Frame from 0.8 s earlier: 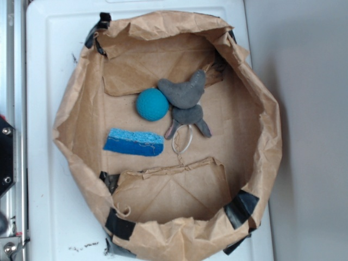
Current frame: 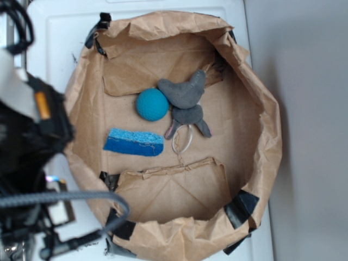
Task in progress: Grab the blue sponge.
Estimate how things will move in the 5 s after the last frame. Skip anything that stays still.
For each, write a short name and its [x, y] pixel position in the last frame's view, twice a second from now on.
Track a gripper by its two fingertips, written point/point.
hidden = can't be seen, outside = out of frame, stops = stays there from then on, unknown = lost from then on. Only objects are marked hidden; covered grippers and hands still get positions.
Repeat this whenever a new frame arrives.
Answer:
black robot gripper: [49, 139]/[46, 190] [80, 125]/[77, 175] [111, 111]/[109, 159] [167, 95]/[162, 138] [170, 105]/[165, 147] [159, 118]/[154, 158] [147, 125]/[139, 164] [138, 128]/[128, 167] [131, 114]/[126, 157] [130, 110]/[125, 155] [139, 115]/[129, 158]

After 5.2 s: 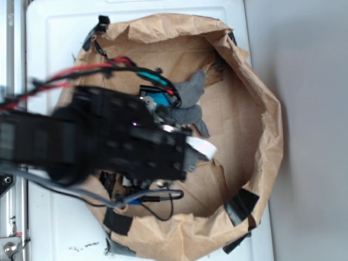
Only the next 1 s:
teal ball: [155, 105] [157, 110] [158, 112]
black robot gripper: [145, 117]/[136, 159] [153, 126]/[144, 162] [149, 128]/[140, 159]

